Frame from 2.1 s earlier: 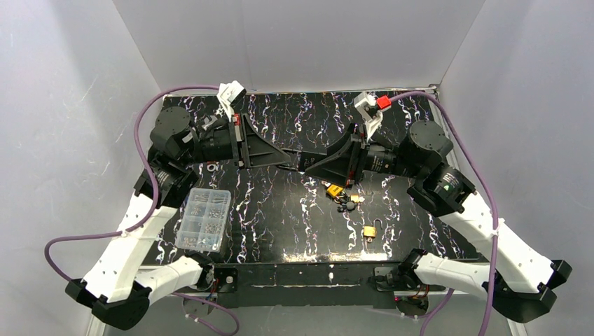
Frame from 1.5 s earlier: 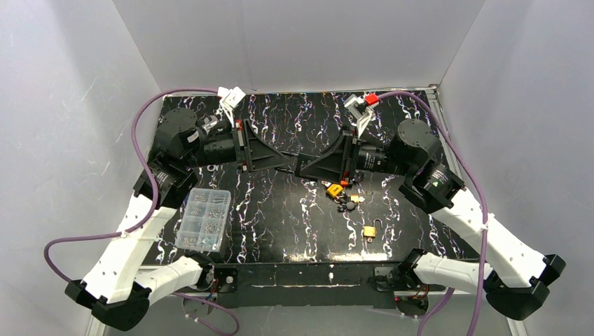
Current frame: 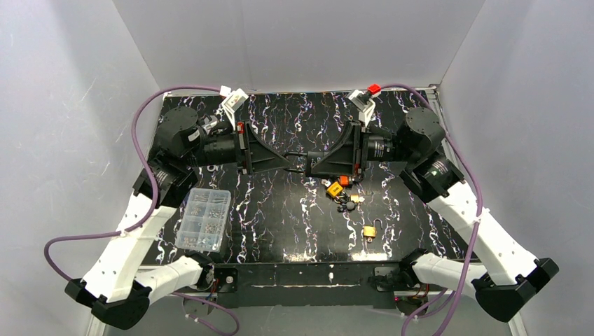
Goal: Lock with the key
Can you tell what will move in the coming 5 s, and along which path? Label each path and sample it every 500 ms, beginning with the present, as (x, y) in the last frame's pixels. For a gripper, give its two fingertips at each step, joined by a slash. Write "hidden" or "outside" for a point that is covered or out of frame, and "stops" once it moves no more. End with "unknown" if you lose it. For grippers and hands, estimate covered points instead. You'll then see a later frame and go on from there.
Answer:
left gripper: (292, 164)/(291, 167) (291, 159)/(289, 162) (292, 156)/(290, 160) (294, 155)/(292, 159) (296, 155)/(294, 159) (299, 153)/(298, 157) (307, 149)/(305, 153) (302, 156)/(301, 160) (301, 158)/(299, 162) (298, 156)/(296, 159) (299, 152)/(297, 156)
right gripper: (311, 171)/(313, 166) (309, 165)/(311, 162) (308, 163)/(310, 159) (308, 162)/(310, 159) (309, 165)/(311, 161) (309, 170)/(311, 164) (302, 181)/(304, 173) (309, 170)/(311, 165) (307, 168)/(310, 165) (305, 162)/(308, 159) (304, 155)/(307, 153)

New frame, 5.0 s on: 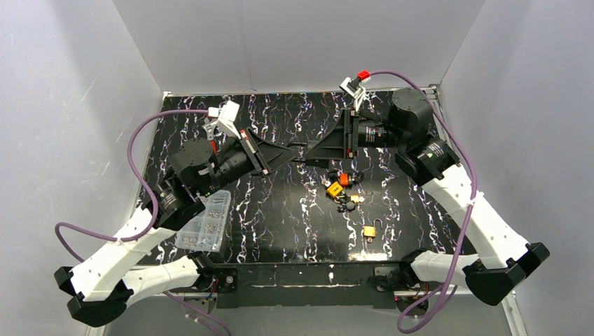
black padlock: (309, 155) (310, 152) (311, 149) (311, 144) (313, 138) (313, 134) (310, 137) (302, 162) (297, 154) (293, 142) (273, 132)
black-headed key: hidden hidden hidden hidden hidden hidden hidden (319, 166) (316, 157) (320, 147) (322, 140)
left gripper: (299, 152)/(297, 156) (300, 149)/(298, 153) (301, 145)/(299, 148) (301, 140)/(299, 144) (303, 134)/(301, 138) (303, 130)/(301, 133) (299, 135)/(297, 139) (295, 158)/(294, 161) (289, 149)/(287, 153) (284, 139)/(282, 143) (265, 129)/(263, 133)
right gripper: (304, 155)/(307, 153) (304, 153)/(307, 150) (304, 149)/(307, 146) (305, 143)/(307, 140) (306, 136)/(308, 134) (306, 131)/(309, 128) (301, 134)/(303, 131) (306, 153)/(309, 154) (321, 153)/(323, 157) (318, 147)/(320, 151) (324, 139)/(326, 143)

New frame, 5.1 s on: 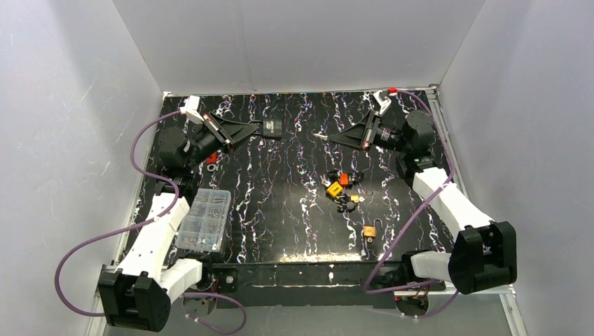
black padlock: (267, 129) (269, 148) (269, 158) (268, 168) (268, 169) (268, 169) (268, 169) (268, 169) hidden hidden hidden
black-headed key: (323, 137) (300, 140) (297, 153) (295, 167) (294, 169) (294, 169) (294, 169) (294, 169) (294, 169) hidden hidden
brass padlock: (370, 230) (370, 230) (370, 230) (370, 230) (370, 230) (370, 230) (370, 230) hidden hidden hidden (322, 209)
small silver key: (369, 240) (369, 240) (369, 240) (369, 240) (369, 240) (369, 240) (369, 240) (365, 234) hidden hidden (329, 224)
left gripper: (259, 126)/(257, 130) (265, 145)/(263, 148) (265, 144)/(268, 160) (265, 141)/(273, 171) (272, 150)/(279, 183) (273, 151)/(281, 185) (273, 151)/(282, 185) (275, 152)/(286, 187) (298, 169)/(300, 177) (307, 180)/(306, 187) (314, 191)/(310, 200)
right gripper: (326, 136)/(328, 140) (301, 139)/(303, 142) (316, 141)/(314, 156) (333, 144)/(327, 171) (360, 185)/(357, 205) (364, 222)/(376, 233) (362, 230)/(377, 235) (357, 227)/(367, 230) (326, 214)/(330, 212) (324, 215)/(324, 211) (325, 218)/(324, 211)

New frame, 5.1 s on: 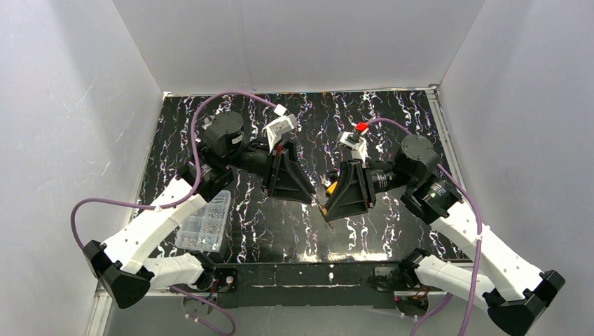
brass padlock: (322, 209) (322, 209) (322, 182) (318, 149) (318, 138) (318, 138) (314, 148) (312, 165) (312, 171) (310, 172) (308, 174)
left gripper: (316, 193)/(311, 203) (315, 197)/(312, 205) (315, 177)/(314, 182) (308, 147)/(307, 151) (309, 137)/(307, 141) (309, 135)/(307, 139) (304, 153)/(302, 157) (297, 167)/(296, 171) (299, 170)/(297, 174) stops
right gripper: (326, 218)/(324, 212) (326, 218)/(324, 212) (320, 196)/(324, 187) (323, 160)/(328, 147) (317, 147)/(324, 134) (316, 145)/(322, 137) (314, 154)/(319, 148) (314, 170)/(317, 165) (314, 176)/(317, 171) (311, 177)/(314, 172) (309, 178)/(312, 174)

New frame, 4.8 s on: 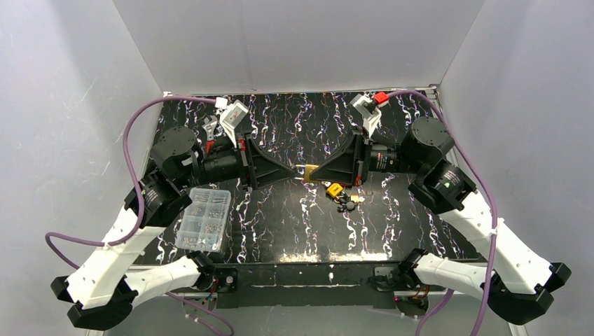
brass padlock: (308, 173) (308, 177) (307, 180) (307, 177) (309, 175) (309, 174) (307, 174) (305, 171) (309, 163) (310, 160) (310, 158)
left gripper: (298, 173)/(296, 176) (299, 177)/(297, 181) (300, 181)/(298, 184) (301, 177)/(299, 181) (304, 174)/(302, 177) (305, 173)/(303, 176) (303, 172)/(301, 176) (301, 169)/(299, 173) (304, 163)/(302, 166) (304, 160)/(302, 163) (303, 157)/(301, 160)
right gripper: (309, 177)/(312, 173) (309, 181)/(311, 177) (308, 183)/(311, 180) (308, 181)/(311, 177) (309, 179)/(312, 175) (309, 178)/(312, 174) (307, 178)/(309, 174) (305, 177)/(308, 173) (309, 172)/(314, 166) (314, 168)/(317, 163) (319, 164)/(321, 160)

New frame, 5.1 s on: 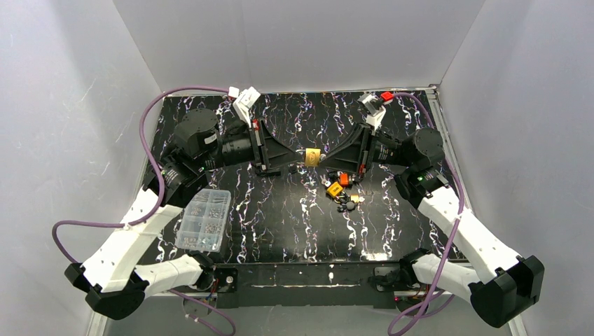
brass padlock: (310, 157) (301, 156) (291, 158) (281, 186) (271, 213) stops
small silver key: (323, 159) (325, 156) (325, 157) (305, 186) (287, 213) stops
left gripper: (303, 156)/(301, 160) (294, 155)/(292, 159) (284, 157)/(282, 161) (276, 184)/(273, 188) (268, 208)/(264, 213) (264, 202)/(257, 213) (261, 163)/(265, 191) (262, 148)/(269, 183) stops
right gripper: (320, 162)/(322, 159) (323, 159)/(326, 156) (326, 159)/(328, 156) (306, 187)/(310, 186) (288, 212)/(294, 214) (283, 210)/(294, 215) (293, 168)/(291, 194) (334, 163)/(331, 192) (344, 162)/(343, 184) (339, 162)/(343, 176) (338, 174)/(350, 179)

